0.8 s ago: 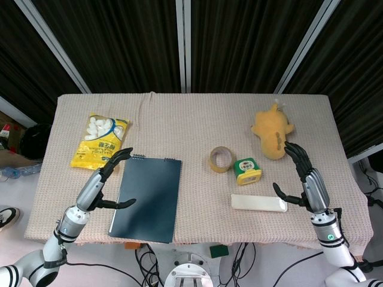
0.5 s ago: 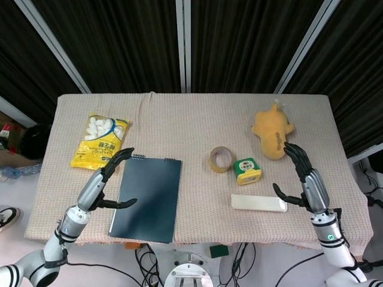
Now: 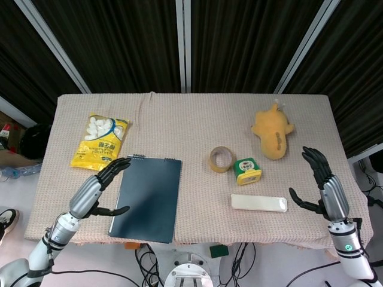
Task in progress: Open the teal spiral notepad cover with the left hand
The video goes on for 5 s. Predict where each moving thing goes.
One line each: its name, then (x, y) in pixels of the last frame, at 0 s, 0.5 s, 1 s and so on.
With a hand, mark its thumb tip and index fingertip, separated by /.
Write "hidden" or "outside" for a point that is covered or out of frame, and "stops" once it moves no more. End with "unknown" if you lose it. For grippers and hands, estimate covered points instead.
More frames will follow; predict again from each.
teal spiral notepad: (147, 199) (147, 199) (147, 199) (147, 199) (147, 199) (147, 199) (147, 198) (148, 196) (150, 193) stops
left robot hand: (129, 207)/(130, 163) (96, 225)/(108, 192) (109, 231)/(123, 204) (111, 233)/(123, 206) (112, 236)/(126, 210) (112, 236)/(125, 210) (112, 234)/(125, 211) (113, 230)/(123, 216) (115, 224)/(119, 216) (115, 221)/(117, 213) (129, 203)/(130, 196)
right robot hand: (290, 188)/(302, 153) (323, 211)/(337, 166) (319, 217)/(333, 173) (318, 215)/(333, 173) stops

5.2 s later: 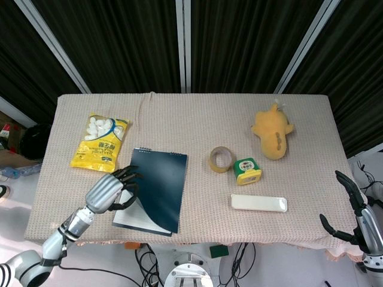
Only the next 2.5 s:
teal spiral notepad: (151, 191) (153, 185) (159, 158) (157, 154) (158, 163) (158, 163)
left robot hand: (135, 195)/(137, 188) (159, 133)/(160, 126) (150, 88)/(150, 81) (140, 85)/(127, 60) (131, 70)/(116, 51) (109, 170)/(105, 135)
right robot hand: (321, 214)/(336, 173) (327, 206)/(344, 166) (329, 198)/(347, 158) (322, 201)/(337, 163) (324, 203)/(341, 164) (332, 204)/(345, 172)

